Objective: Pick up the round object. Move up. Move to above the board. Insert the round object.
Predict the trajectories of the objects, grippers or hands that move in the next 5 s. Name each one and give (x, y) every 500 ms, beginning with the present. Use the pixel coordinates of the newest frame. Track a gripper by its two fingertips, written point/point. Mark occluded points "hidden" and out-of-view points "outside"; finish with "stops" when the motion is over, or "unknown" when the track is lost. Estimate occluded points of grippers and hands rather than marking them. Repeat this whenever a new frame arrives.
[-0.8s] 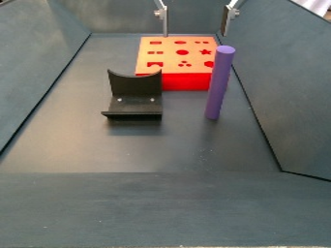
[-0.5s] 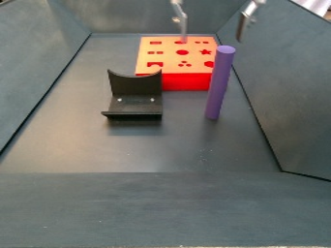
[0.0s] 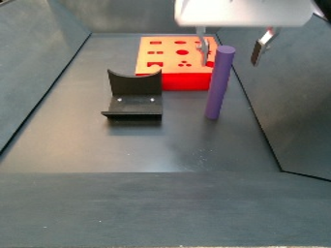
purple cylinder: (219, 82) (225, 83) (226, 83) (228, 75) (239, 53) (242, 28) (227, 12) (208, 4) hidden (185, 2) (182, 8)
gripper: (206, 63)/(250, 63) (218, 66)/(238, 66) (220, 68)/(240, 68) (220, 61)/(240, 61) (229, 34)/(251, 35) (248, 4)/(271, 6) outside outside outside outside outside

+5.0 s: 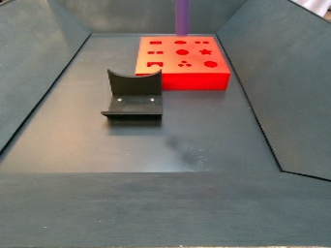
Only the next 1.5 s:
purple cylinder: (182, 8) (182, 14) (182, 19) (182, 23)
gripper: outside (176, 3)/(191, 4) (180, 3)/(195, 5) (173, 20)/(187, 21)

